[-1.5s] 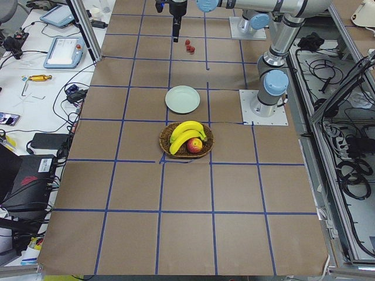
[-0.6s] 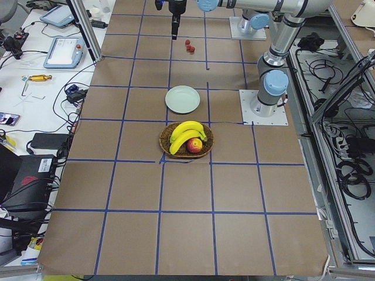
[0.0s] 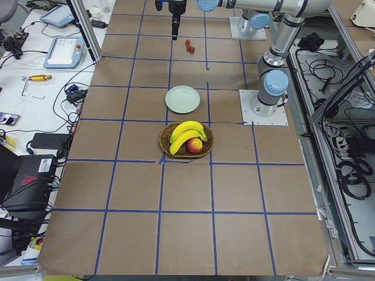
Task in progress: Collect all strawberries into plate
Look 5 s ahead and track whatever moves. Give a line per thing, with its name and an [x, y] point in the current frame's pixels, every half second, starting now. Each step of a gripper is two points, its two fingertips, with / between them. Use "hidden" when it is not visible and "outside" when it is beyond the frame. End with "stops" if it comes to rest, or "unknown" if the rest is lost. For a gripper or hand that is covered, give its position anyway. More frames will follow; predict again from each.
red strawberry: [187, 42] [187, 42] [187, 42] [187, 42] [187, 42] [187, 42] [185, 42] [183, 43] [180, 45] [178, 53] [177, 61]
robot's right gripper: outside outside [181, 15]/[181, 7] [178, 30]/[178, 22] [184, 42]/[183, 34] [187, 45]/[186, 37] [188, 44]/[188, 41] [181, 40]/[181, 37] [180, 51]/[181, 48] [183, 63]/[183, 60] [183, 66]/[183, 60]

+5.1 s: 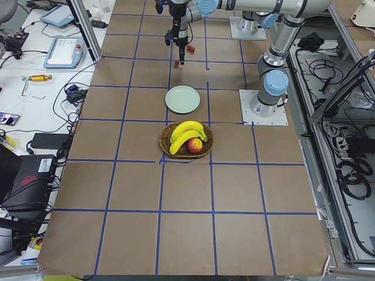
red strawberry: [189, 48] [189, 48] [189, 48] [189, 48] [189, 48] [189, 47] [185, 49] [184, 53] [187, 60] [190, 68] [192, 73]
robot's right gripper: [182, 64]/[183, 57] [183, 50]/[183, 41] [185, 47]/[188, 38] [186, 51]/[190, 43] [187, 50]/[189, 46] [186, 49]/[188, 46] [178, 44]/[179, 41] [184, 62]/[185, 58] [191, 74]/[191, 71] [190, 73]/[191, 67] [190, 56]/[190, 47]

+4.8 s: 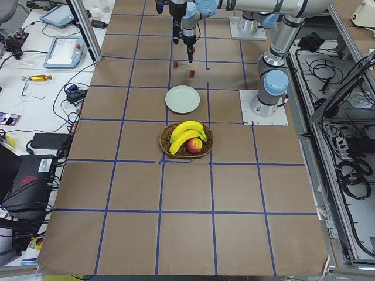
red strawberry: [192, 50] [192, 50] [192, 50] [191, 50] [188, 49] [186, 49] [182, 58] [178, 70] [179, 74] [182, 77] [185, 80]
robot's right gripper: [190, 62]/[190, 53] [192, 51]/[191, 42] [193, 52]/[191, 43] [193, 54]/[192, 46] [192, 53]/[191, 50] [187, 52]/[186, 49] [178, 60]/[179, 58] [176, 73]/[177, 70] [177, 78]/[178, 74] [178, 78]/[180, 70] [178, 59]/[179, 50]

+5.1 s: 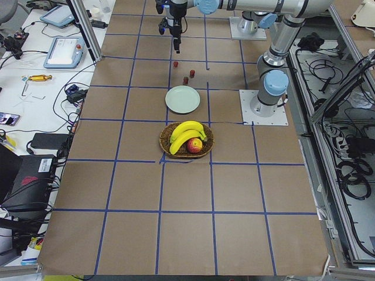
robot's left gripper: [176, 43]/[177, 31] [176, 44]/[177, 32] [176, 44]/[177, 33] [176, 46]/[177, 35] [178, 49]/[179, 37] [182, 57]/[183, 46] [184, 76]/[184, 66] [186, 83]/[185, 75] [185, 85]/[184, 77] [183, 83]/[183, 80] [178, 78]/[178, 74]
robot's right gripper: [178, 51]/[179, 42] [179, 12]/[180, 4] outside outside outside stops

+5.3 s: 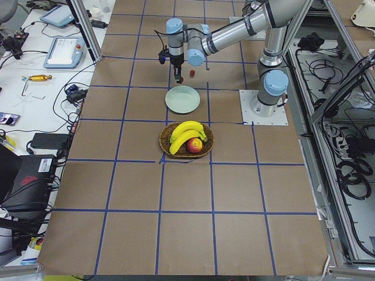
red strawberry: [192, 73] [192, 73] [192, 73] [192, 73] [192, 73] [192, 73] [187, 74] [183, 87] [183, 93] [185, 96] [186, 97]
red strawberry: [180, 80] [185, 87] [189, 95] [192, 98] stops
robot's left gripper: [179, 83]/[179, 79] [181, 94]/[182, 90] [180, 89]/[181, 80] [184, 73]/[184, 64] [191, 77]/[190, 69] [191, 77]/[191, 73] [186, 78]/[185, 74] [180, 91]/[180, 87] [183, 98]/[183, 93] [177, 87]/[177, 77] [173, 70]/[171, 59]

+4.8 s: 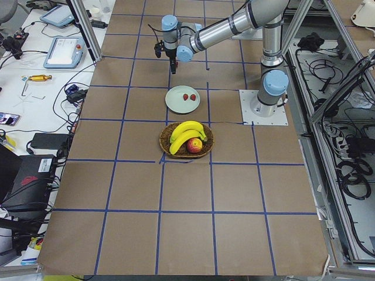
red strawberry: [176, 64] [176, 64] [176, 64] [175, 65] [176, 68] [180, 87] [183, 100] [185, 105] [186, 109] stops
robot's left gripper: [174, 74]/[173, 63] [172, 68]/[171, 58] [176, 71]/[175, 63] [176, 68]/[175, 64] [175, 73]/[175, 69] [180, 93]/[181, 89] [182, 103]/[183, 98] [175, 96]/[177, 85] [167, 61]/[168, 49] [170, 38]/[172, 26] [175, 36]/[176, 24]

